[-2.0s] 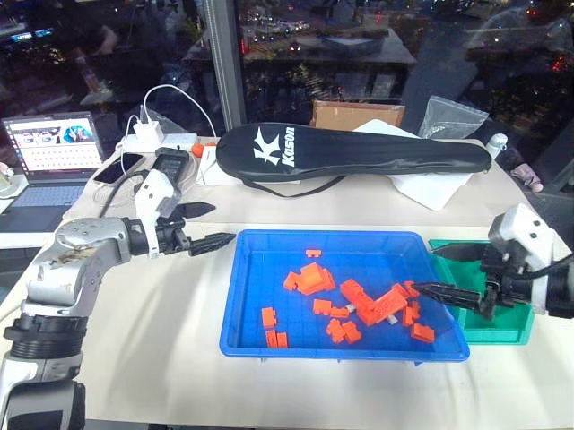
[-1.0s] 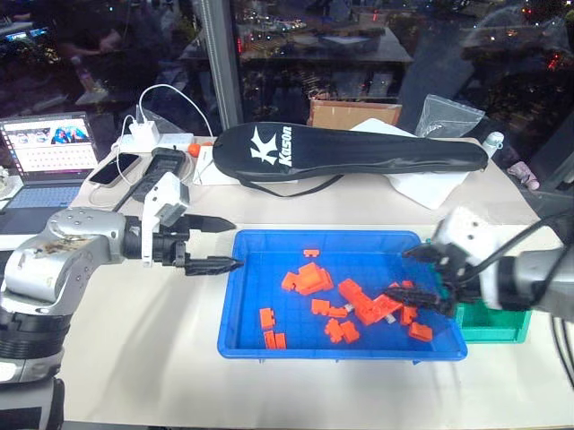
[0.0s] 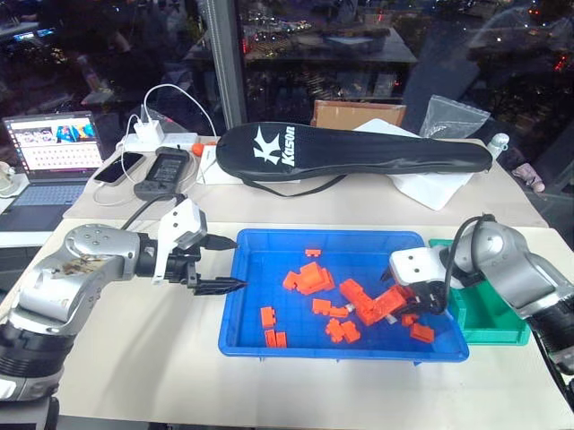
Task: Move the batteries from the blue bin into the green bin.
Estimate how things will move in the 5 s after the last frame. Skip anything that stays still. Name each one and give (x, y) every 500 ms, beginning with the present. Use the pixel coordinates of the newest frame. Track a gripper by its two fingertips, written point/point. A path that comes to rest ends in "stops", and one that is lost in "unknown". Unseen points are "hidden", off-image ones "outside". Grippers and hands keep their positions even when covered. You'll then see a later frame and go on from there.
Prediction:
grey battery: (387, 314) (369, 313) (368, 311) (368, 311) (368, 311) (371, 306) (391, 290) (429, 295) (467, 300) hidden hidden
long orange block: (388, 305) (393, 280) (379, 250) stops
left gripper: (239, 245)/(248, 284) (239, 242)/(249, 280) (243, 245)/(253, 282) (246, 245)/(256, 283) (249, 243)/(258, 281) (249, 243)/(257, 281) (252, 238)/(260, 276) (266, 220)/(275, 258) (281, 202)/(291, 240) (268, 211)/(278, 250) (263, 216)/(271, 256)
right gripper: (380, 279)/(391, 313) (402, 266)/(404, 288) (395, 245)/(396, 257) (380, 268)/(374, 295) (371, 286)/(359, 319) (373, 290)/(363, 323) (394, 273)/(385, 301) (436, 261)/(425, 293) (478, 248)/(464, 284) (411, 267)/(399, 302) (367, 283)/(356, 315)

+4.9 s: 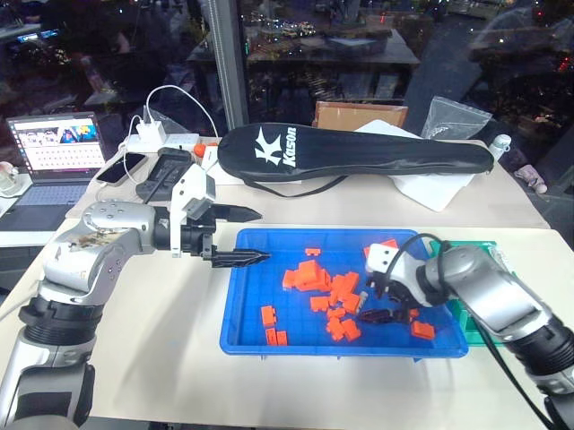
grey battery: (360, 302) (366, 300) hidden (467, 291) (467, 291) hidden hidden hidden hidden (467, 291) (465, 290)
square orange block: (310, 272) (310, 272) (313, 273) (310, 273) (308, 272) (310, 272) (307, 271) (310, 283) stops
small orange block: (290, 279) (290, 279) (292, 279) (290, 279) (288, 279) (290, 279) (287, 279) (254, 302) (248, 306) stops
left gripper: (263, 216)/(271, 255) (264, 217)/(272, 257) (274, 218)/(281, 258) (282, 219)/(287, 259) (273, 223)/(277, 262) (258, 230)/(263, 269) (257, 232)/(263, 271) (258, 232)/(264, 271) (246, 236)/(253, 273) (226, 244)/(234, 282) (222, 248)/(231, 285)
right gripper: (366, 283)/(355, 316) (370, 285)/(359, 312) (422, 253)/(409, 277) (470, 249)/(451, 278) (418, 252)/(401, 286) (334, 268)/(320, 302) (326, 271)/(316, 287) (353, 255)/(344, 266) (330, 243)/(321, 262) (286, 246)/(278, 267) (278, 258)/(271, 279)

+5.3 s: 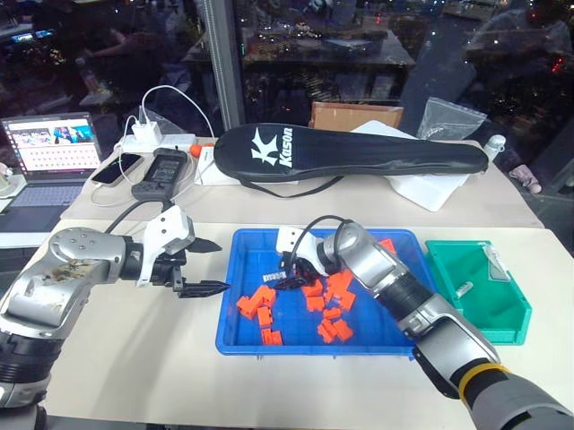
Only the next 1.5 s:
grey battery: (274, 277) (311, 240) (408, 244) (468, 280)
left gripper: (222, 249)/(231, 286) (241, 232)/(250, 270) (274, 219)/(280, 256) (284, 204)/(293, 241)
right gripper: (279, 266)/(272, 287) (314, 236)/(309, 248) (414, 243)/(409, 252) (484, 247)/(464, 265)

